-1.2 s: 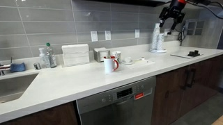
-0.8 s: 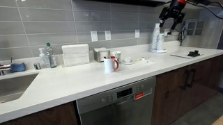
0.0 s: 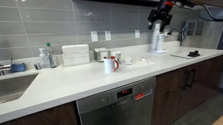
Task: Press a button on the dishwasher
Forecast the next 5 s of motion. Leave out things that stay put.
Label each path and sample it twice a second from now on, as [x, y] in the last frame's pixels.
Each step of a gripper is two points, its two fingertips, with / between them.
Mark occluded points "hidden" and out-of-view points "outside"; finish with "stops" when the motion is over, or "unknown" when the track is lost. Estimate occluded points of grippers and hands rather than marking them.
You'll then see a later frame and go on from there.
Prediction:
gripper: [160, 32]/[150, 30] [132, 40]/[120, 37] [125, 54]/[109, 52] [118, 75]/[101, 73] [118, 76]/[101, 75] [114, 80]/[96, 81] [110, 93]/[98, 95] [107, 100]/[106, 101] [110, 100]/[110, 100] [105, 102]/[105, 102] [104, 103]/[104, 103]

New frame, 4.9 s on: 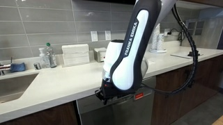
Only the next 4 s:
gripper: [104, 103]/[104, 103] [102, 103]/[102, 103] [103, 102]/[103, 102] [103, 102]/[103, 102] [104, 102]/[103, 102] [103, 103]/[103, 103] [101, 103]/[101, 103] [120, 108]/[115, 109] [143, 86]/[131, 88]

